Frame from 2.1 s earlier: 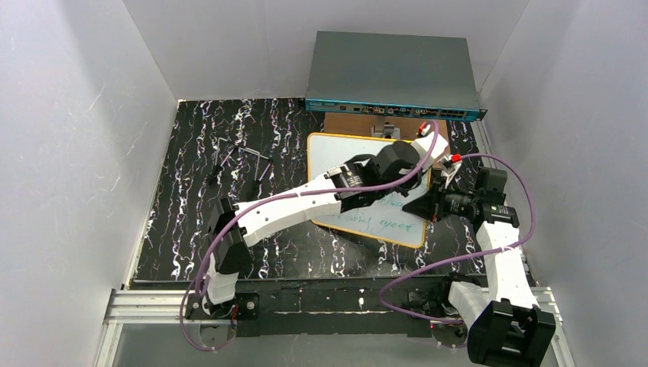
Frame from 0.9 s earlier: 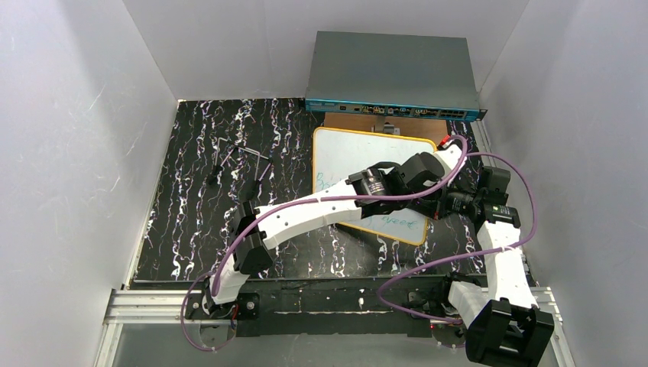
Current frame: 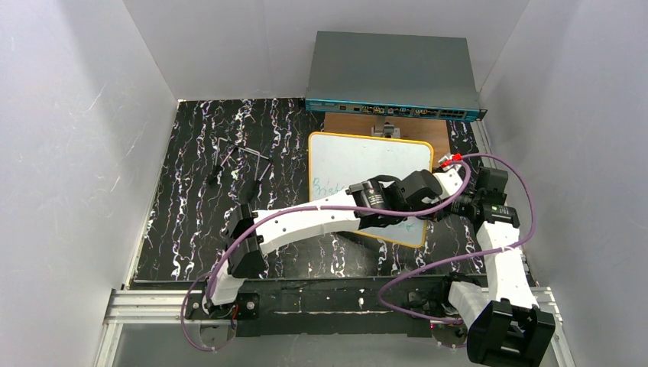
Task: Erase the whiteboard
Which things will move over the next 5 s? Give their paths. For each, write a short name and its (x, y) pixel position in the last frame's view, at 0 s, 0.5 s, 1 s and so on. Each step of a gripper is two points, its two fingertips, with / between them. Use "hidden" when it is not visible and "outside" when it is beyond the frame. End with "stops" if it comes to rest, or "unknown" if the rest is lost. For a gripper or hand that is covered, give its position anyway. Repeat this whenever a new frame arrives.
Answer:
yellow and black eraser: hidden hidden hidden hidden hidden (354, 194) (319, 183) (314, 182) (318, 172) (316, 182) (317, 175)
robot's left gripper: (409, 192)/(411, 196) (414, 173)/(416, 176) (413, 186)/(415, 190) (411, 192)/(413, 195) (409, 170)/(411, 173) (352, 193)/(355, 195) (309, 177)/(312, 178) (316, 179)/(320, 180) (318, 169)/(321, 170) (316, 194)/(319, 196) (316, 178)/(319, 179)

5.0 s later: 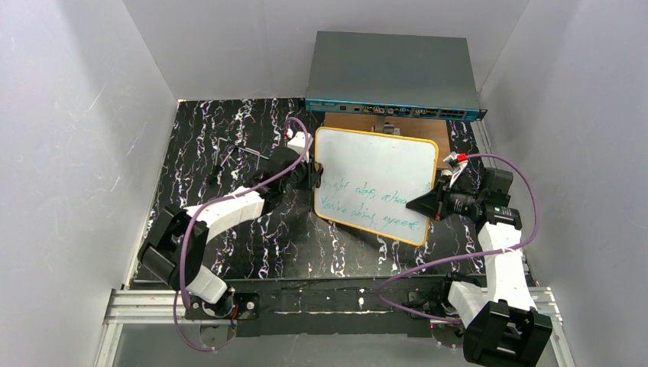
yellow and black eraser: (317, 174) (319, 201) (321, 203) (327, 174) (324, 194) (332, 174) (326, 175) (332, 187) (323, 179) (331, 187) (339, 194)
robot's left gripper: (316, 173)/(319, 174) (318, 200)/(321, 201) (320, 197)/(323, 198) (325, 173)/(328, 174) (326, 183)/(329, 185) (335, 178)/(338, 179) (320, 173)/(324, 174) (335, 187)/(338, 189) (329, 184)/(332, 185) (321, 179)/(325, 180) (337, 187)/(340, 188)

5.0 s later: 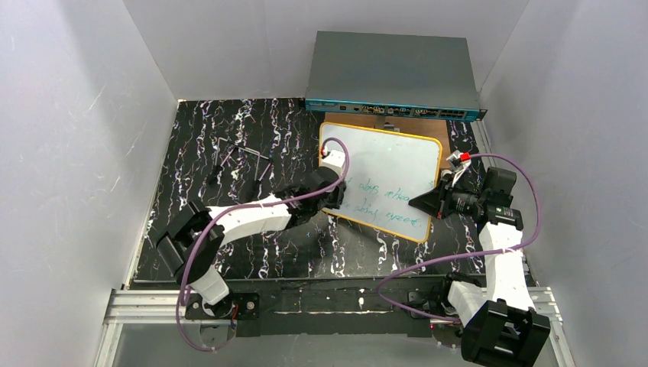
yellow and black eraser: (339, 195) (330, 183) (328, 179) (329, 178) (341, 184) (338, 177) (343, 173) (346, 174) (358, 185) (365, 197) (345, 182)
robot's left gripper: (338, 190)/(341, 191) (330, 179)/(333, 180) (328, 176)/(331, 177) (329, 176)/(332, 177) (341, 179)/(345, 180) (350, 179)/(353, 180) (360, 181)/(363, 182) (346, 173)/(350, 174) (348, 176)/(352, 177) (363, 191)/(367, 193) (357, 190)/(361, 192)

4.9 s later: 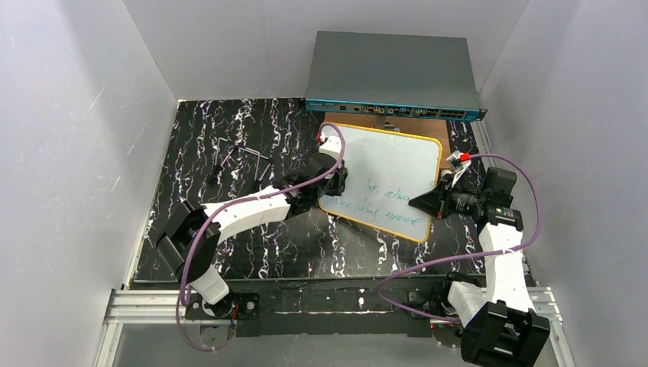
yellow and black eraser: (341, 180) (364, 189) (373, 196) (366, 186) (369, 187) (362, 187) (361, 191) (360, 195) (373, 206) (361, 190) (368, 194)
robot's left gripper: (342, 179)/(345, 180) (358, 182)/(362, 184) (372, 190)/(375, 192) (367, 185)/(370, 187) (369, 186)/(372, 188) (372, 192)/(375, 194) (372, 196)/(375, 198) (355, 195)/(358, 197) (349, 190)/(352, 191) (368, 198)/(371, 199) (386, 198)/(389, 200)

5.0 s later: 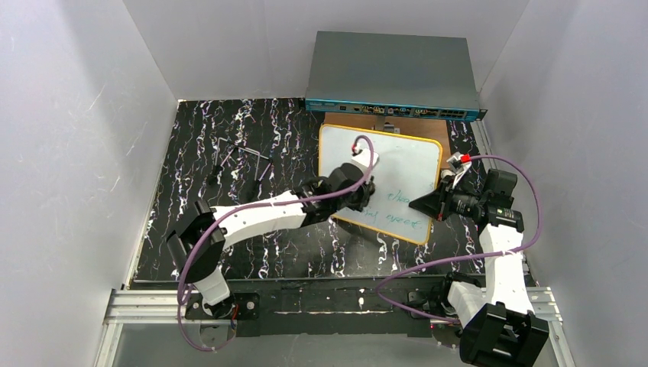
yellow and black eraser: (369, 195) (391, 205) hidden hidden hidden hidden hidden hidden hidden (338, 200) (324, 234)
robot's left gripper: (367, 192)/(370, 194) (396, 203)/(399, 206) (384, 193)/(387, 195) (387, 189)/(390, 191) (404, 196)/(407, 199) (386, 186)/(390, 188) (399, 204)/(402, 207) (380, 197)/(383, 200) (355, 201)/(359, 203) (329, 210)/(332, 212) (328, 236)/(332, 236)

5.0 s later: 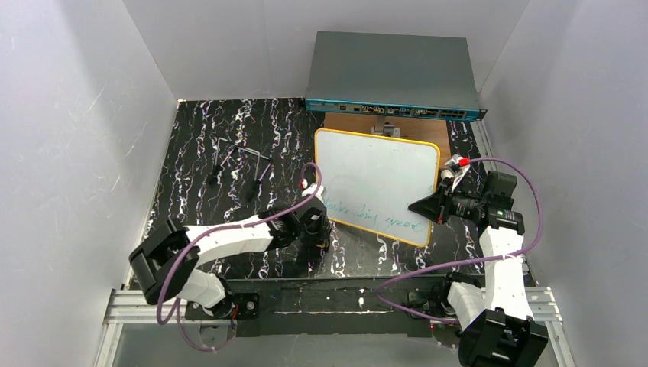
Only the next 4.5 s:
yellow-framed whiteboard: (376, 186) (376, 186) (375, 186) (373, 188) (370, 189) (369, 185) (367, 180) (355, 194) (338, 194) (324, 192)
robot's left gripper: (325, 235)/(329, 236) (322, 234)/(338, 236) (310, 213)/(333, 218) (297, 183)/(311, 183) (316, 185)/(321, 186) (322, 183)/(323, 185) (315, 182)/(314, 183) (305, 187)/(305, 187) (292, 182)/(292, 183) (285, 185)/(286, 185)
robot's right gripper: (409, 205)/(410, 205) (410, 205)/(410, 205) (410, 206)/(410, 205) (410, 206)/(410, 206) (407, 205)/(407, 205) (407, 198)/(407, 198) (410, 192)/(410, 190) (411, 191)/(414, 184) (426, 177)/(434, 169) (390, 233)/(388, 215)

